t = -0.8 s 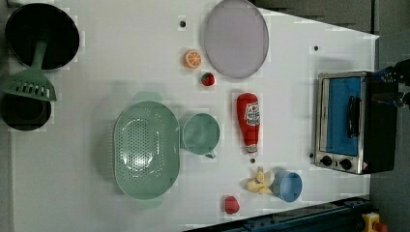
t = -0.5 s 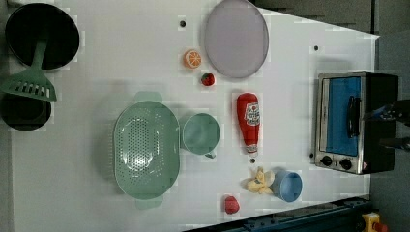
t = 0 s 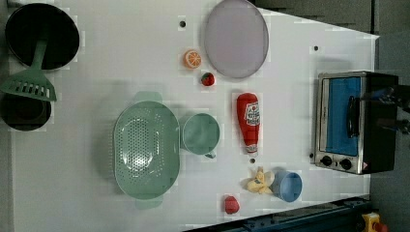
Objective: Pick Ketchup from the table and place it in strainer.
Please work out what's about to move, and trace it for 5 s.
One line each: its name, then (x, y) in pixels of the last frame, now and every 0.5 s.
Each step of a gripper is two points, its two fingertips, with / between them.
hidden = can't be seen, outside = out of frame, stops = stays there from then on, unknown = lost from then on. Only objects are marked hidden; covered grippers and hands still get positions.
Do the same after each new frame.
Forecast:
red ketchup bottle: (249, 122) (249, 122) (249, 122) (250, 121) (258, 118) (266, 115) (290, 112) (291, 118) (240, 131) (183, 143) (157, 150)
black robot gripper: (360, 97)/(377, 124) (294, 109)/(293, 113) (267, 114)/(268, 116) (247, 121)/(251, 122) (253, 120)/(257, 122) (259, 120)/(264, 121) (281, 118)/(286, 120) (282, 123)/(288, 126) (230, 137)/(236, 139) (172, 148)/(179, 150) (146, 152)/(154, 154)

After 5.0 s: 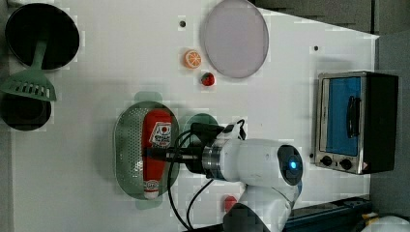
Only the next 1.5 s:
red ketchup bottle: (156, 150) (148, 148) (143, 147) (143, 147)
black robot gripper: (145, 152)/(152, 154) (163, 135)/(173, 140) (217, 112)/(234, 124) (279, 94)/(302, 114)

